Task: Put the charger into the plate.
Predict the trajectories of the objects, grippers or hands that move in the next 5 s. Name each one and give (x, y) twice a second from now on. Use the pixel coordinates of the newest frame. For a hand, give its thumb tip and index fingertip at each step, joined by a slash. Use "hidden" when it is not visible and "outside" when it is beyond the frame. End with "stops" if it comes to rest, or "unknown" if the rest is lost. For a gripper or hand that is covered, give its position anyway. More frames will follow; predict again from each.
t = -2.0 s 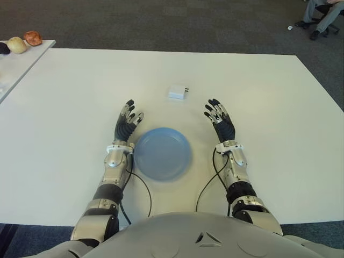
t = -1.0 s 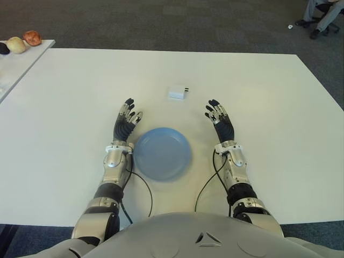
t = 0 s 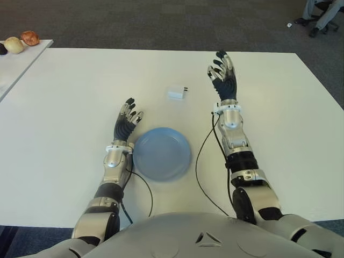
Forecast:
left robot hand: (141, 112)/(132, 99) (144, 112)/(134, 98) (146, 113)/(136, 99) (147, 114)/(137, 100) (148, 114)/(138, 101) (148, 115)/(138, 101) (147, 116)/(138, 102) (147, 117)/(138, 103) stops
right robot hand: (209, 67)/(220, 52) (181, 66)/(198, 35) (170, 78)/(180, 43) (171, 93)/(174, 66) (171, 108)/(169, 88) (170, 110)/(168, 90) (169, 112)/(167, 92) (168, 113)/(167, 93) (169, 112)/(170, 92) (169, 111)/(173, 92) (176, 111)/(177, 92)

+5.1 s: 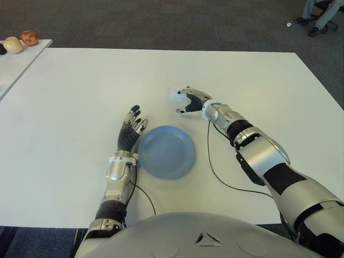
white charger: (179, 92) (184, 94) (188, 96) (201, 102) (214, 111) (226, 125) (226, 130) (220, 127) stops
right robot hand: (177, 111)/(178, 92) (183, 108)/(182, 92) (190, 109)/(187, 96) (206, 112)/(200, 102) (225, 121)/(215, 111) (241, 137)/(227, 127) (242, 144)/(226, 131) (232, 138)/(217, 119) (231, 133)/(218, 108) (230, 130)/(220, 104) (228, 128)/(220, 103)

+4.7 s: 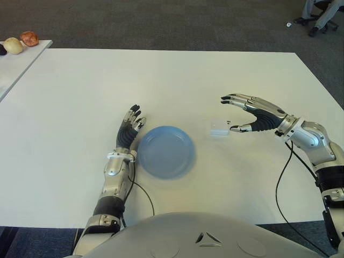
right robot hand: (230, 128)/(221, 102) (226, 128)/(219, 104) (216, 125)/(210, 104) (209, 127)/(205, 108) (207, 128)/(204, 110) (205, 129)/(203, 113) (208, 132)/(206, 114) (213, 133)/(210, 115) (217, 134)/(213, 116) (220, 135)/(215, 116) (220, 135)/(215, 117)

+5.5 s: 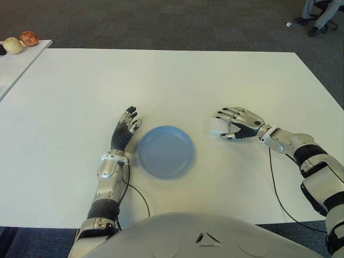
white charger: (219, 126) (219, 126) (219, 124) (219, 122) (218, 120) (220, 116) (211, 99) (191, 99) (179, 105) (170, 112) (166, 124)
right robot hand: (220, 135)/(216, 117) (220, 136)/(216, 116) (223, 135)/(220, 113) (222, 133)/(220, 111) (221, 131)/(220, 109) (223, 127)/(221, 105) (215, 113)/(214, 86) (196, 115)/(194, 84) (185, 121)/(181, 90) (177, 128)/(172, 97) (175, 135)/(167, 103)

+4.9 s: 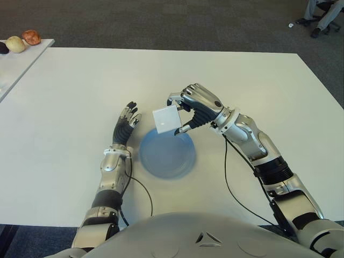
white charger: (167, 119) (160, 141) (157, 150) stops
right robot hand: (175, 134)/(168, 104) (174, 138)/(161, 100) (175, 139)/(158, 100) (176, 137)/(159, 99) (180, 126)/(170, 93) (185, 112)/(187, 84) (190, 97)/(204, 76) (190, 102)/(204, 85) (195, 109)/(206, 95) (194, 109)/(203, 95) (195, 108)/(202, 95)

